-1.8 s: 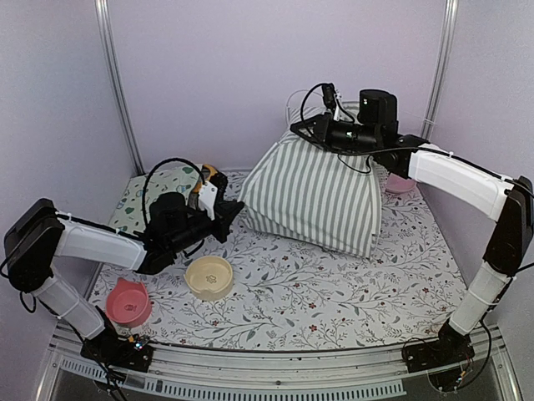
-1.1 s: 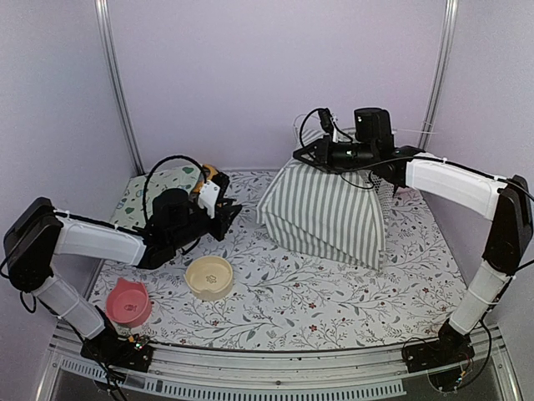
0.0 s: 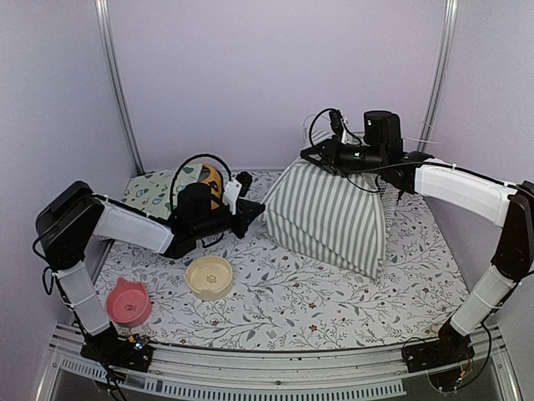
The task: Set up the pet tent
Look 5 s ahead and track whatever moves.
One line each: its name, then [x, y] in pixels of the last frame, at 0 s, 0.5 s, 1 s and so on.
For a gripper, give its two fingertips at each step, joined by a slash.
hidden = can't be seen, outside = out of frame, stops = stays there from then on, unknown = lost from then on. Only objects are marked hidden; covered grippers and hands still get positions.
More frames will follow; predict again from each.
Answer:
grey and white striped pet tent: [333, 209] [334, 209] [333, 207] [329, 198] [330, 200] [322, 189] [327, 197] [326, 189] [324, 184] [321, 179] [318, 173]
robot's left gripper: [262, 207]/[262, 207] [262, 208]/[265, 212] [261, 212]/[261, 212] [256, 214]/[256, 214] [256, 220]/[256, 220] [252, 228]/[254, 231] [255, 207]/[263, 218] [261, 215]/[268, 224] [268, 208]/[269, 209] [265, 212]/[265, 213] [261, 199]/[262, 199]
robot's right gripper: [304, 154]/[304, 154] [306, 156]/[306, 156] [309, 160]/[309, 160] [295, 162]/[295, 162] [299, 167]/[299, 167] [280, 178]/[280, 178] [285, 202]/[285, 202] [279, 172]/[279, 172] [279, 167]/[279, 167] [277, 170]/[277, 170] [266, 161]/[266, 161]

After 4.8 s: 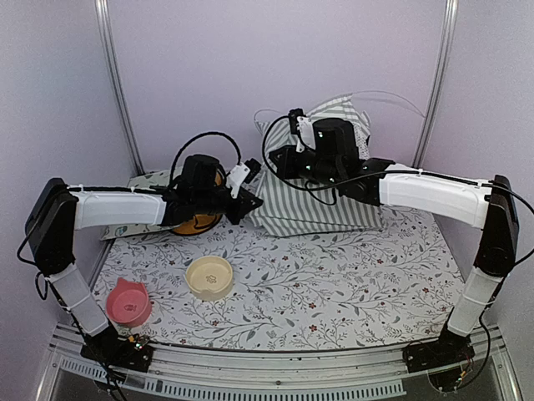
grey and white striped pet tent: [318, 173] [320, 173] [324, 160] [331, 149] [337, 151] [339, 153] stops
robot's left gripper: [261, 201]/[262, 201] [260, 196]/[261, 197] [262, 189]/[263, 189] [259, 162]/[260, 162] [285, 176]/[286, 176] [284, 177]/[285, 177] [284, 177]/[285, 177] [285, 178]/[286, 177] [286, 178]/[287, 178] [289, 177]/[290, 176] [291, 174]/[292, 174]
robot's right gripper: [270, 162]/[270, 162] [263, 159]/[263, 159] [263, 153]/[265, 153] [269, 205]/[289, 196] [281, 241]/[300, 229] [293, 233]/[312, 223] [285, 225]/[305, 212] [281, 219]/[298, 208] [290, 211]/[290, 211] stops

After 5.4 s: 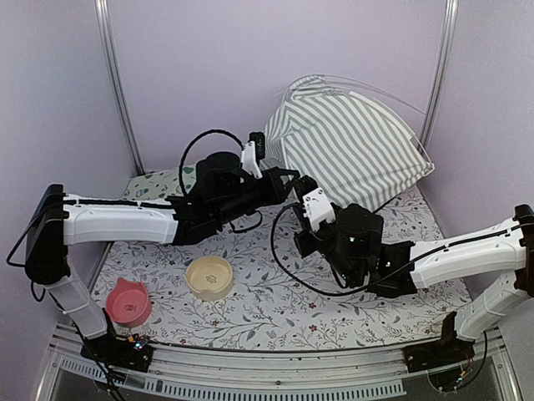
grey and white striped pet tent: [342, 150] [340, 150] [338, 151] [341, 150] [343, 151] [342, 159] [340, 167] [337, 170] [335, 171] [329, 167] [324, 164]
robot's left gripper: [295, 173]/[295, 173] [294, 175]/[295, 175] [293, 176]/[294, 176] [302, 182]/[302, 182] [299, 188]/[299, 188] [297, 193]/[297, 192] [297, 197]/[297, 197] [291, 201]/[292, 201] [290, 202]/[291, 202] [256, 187]/[265, 189] [256, 219]/[264, 224]
robot's right gripper: [292, 208]/[292, 208] [301, 208]/[301, 208] [294, 214]/[294, 214] [299, 211]/[299, 211] [288, 228]/[300, 220] [298, 151]/[314, 148] [277, 145]/[285, 145] [277, 152]/[277, 152] [279, 151]/[279, 151] [274, 139]/[274, 139] [266, 120]/[266, 120]

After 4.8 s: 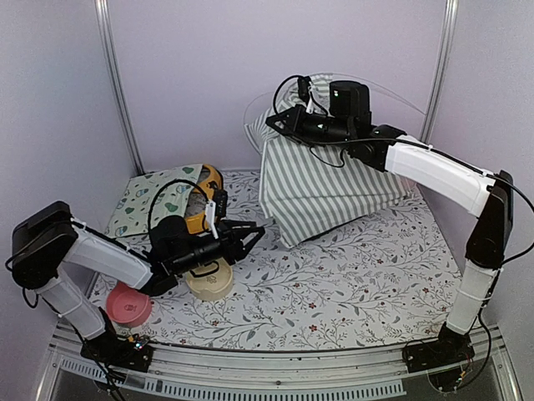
grey and white striped pet tent: [325, 164] [320, 165] [314, 165] [317, 169] [317, 168] [316, 166] [317, 167] [317, 168] [316, 170] [312, 171] [310, 174]
robot's left gripper: [255, 223]/[263, 229] [258, 211]/[264, 215] [252, 215]/[252, 215] [249, 216]/[249, 216] [249, 216]/[249, 216] [245, 215]/[245, 215] [246, 213]/[246, 213] [245, 216]/[246, 216] [244, 216]/[244, 216] [244, 220]/[244, 220] [244, 220]/[244, 220]
robot's right gripper: [268, 122]/[268, 122] [265, 119]/[265, 119] [269, 122]/[269, 122] [267, 123]/[267, 123] [270, 122]/[270, 122] [271, 126]/[271, 126] [270, 123]/[270, 123] [269, 121]/[269, 121] [268, 125]/[268, 125] [268, 133]/[268, 133] [266, 136]/[266, 136]

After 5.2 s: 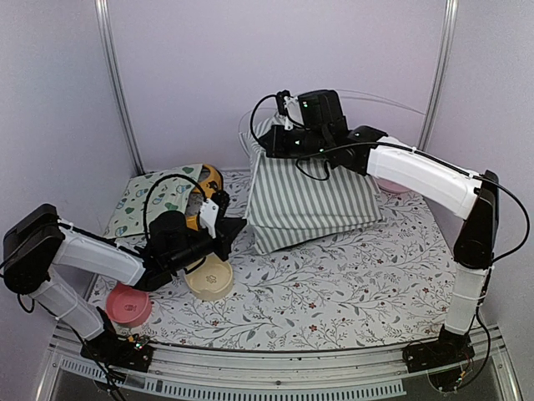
grey and white striped pet tent: [311, 177] [311, 180] [311, 183] [315, 182] [328, 179] [326, 178] [325, 177] [322, 177] [318, 175] [317, 171] [317, 167]
robot's left gripper: [244, 220]/[244, 220] [247, 225]/[247, 225] [245, 227]/[245, 227] [245, 228]/[246, 229] [247, 226]/[252, 229] [261, 226]/[267, 230] [268, 223]/[269, 224] [262, 224]/[263, 224] [257, 218]/[257, 218] [257, 213]/[257, 214] [258, 203]/[259, 204]
robot's right gripper: [263, 142]/[263, 142] [262, 142]/[262, 142] [262, 149]/[262, 149] [263, 151]/[263, 151] [270, 169]/[270, 169] [266, 157]/[266, 157] [264, 156]/[264, 156] [261, 160]/[261, 160] [256, 156]/[256, 156] [254, 153]/[254, 153] [253, 151]/[253, 151]

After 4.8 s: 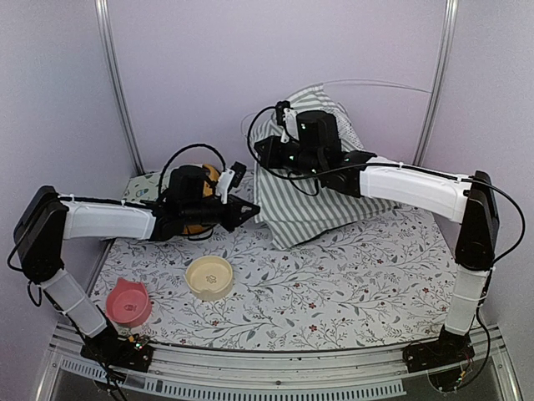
grey and white striped pet tent: [317, 170] [318, 163] [319, 159] [316, 184] [312, 179] [312, 178] [306, 171] stops
robot's left gripper: [257, 206]/[257, 207] [258, 196]/[259, 196] [258, 191]/[259, 192] [240, 153]/[246, 157] [236, 202]/[243, 207] [241, 221]/[249, 228] [246, 222]/[254, 227] [247, 217]/[255, 221] [244, 216]/[252, 221] [245, 216]/[253, 221] [249, 210]/[253, 212]
robot's right gripper: [254, 153]/[254, 153] [254, 144]/[254, 144] [255, 140]/[255, 140] [255, 176]/[255, 176] [252, 147]/[252, 147] [252, 146]/[252, 146] [249, 133]/[249, 133] stops

